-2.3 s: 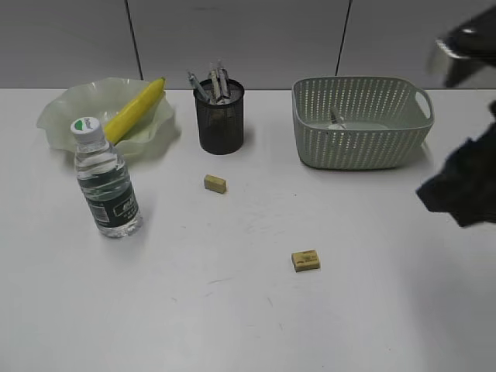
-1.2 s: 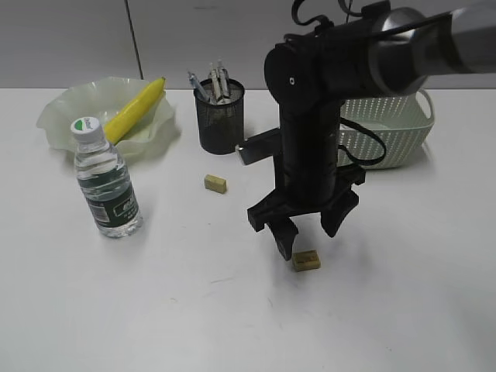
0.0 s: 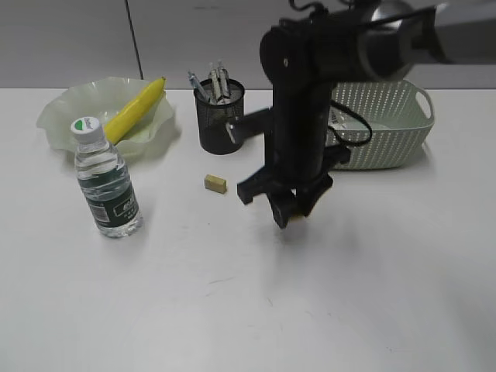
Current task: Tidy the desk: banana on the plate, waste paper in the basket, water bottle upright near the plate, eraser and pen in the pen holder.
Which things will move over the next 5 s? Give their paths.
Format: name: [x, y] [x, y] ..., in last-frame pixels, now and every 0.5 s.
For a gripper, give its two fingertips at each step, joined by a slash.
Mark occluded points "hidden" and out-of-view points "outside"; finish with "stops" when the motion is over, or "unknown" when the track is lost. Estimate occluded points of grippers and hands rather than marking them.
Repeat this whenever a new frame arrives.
robot's right gripper: [282, 222]/[301, 213] [211, 65]/[232, 59] [219, 62]/[237, 56] [214, 66]/[232, 61] [208, 76]/[230, 71] [206, 62]/[234, 55] [256, 79]/[288, 69] [305, 79]/[341, 66] [455, 188]/[494, 164] outside outside

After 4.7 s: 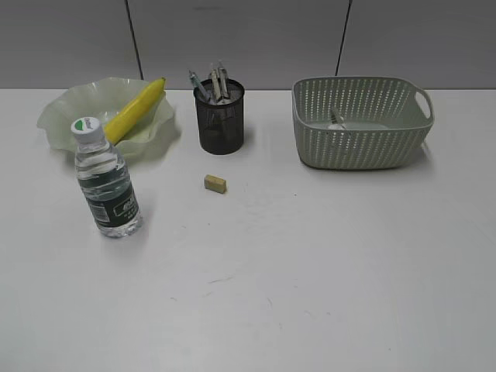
small yellow eraser: [215, 184] [215, 184] [215, 184] [215, 184] [215, 184] [215, 184] [214, 184] [214, 173] [215, 155] hidden hidden
robot's left gripper: outside outside [124, 88]/[151, 98] [208, 107]/[236, 120] [207, 140]/[237, 153] [203, 167]/[232, 177] [202, 180]/[231, 191] [208, 182]/[223, 188] [220, 100]/[238, 104] [207, 51]/[225, 54] [210, 78]/[229, 80]

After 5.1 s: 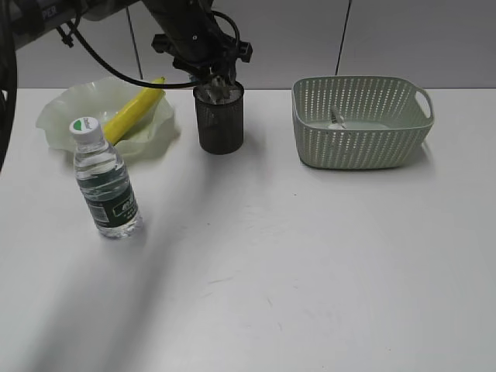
robot's left gripper: [208, 76]/[231, 79] [196, 50]/[223, 53] outside outside outside outside stops

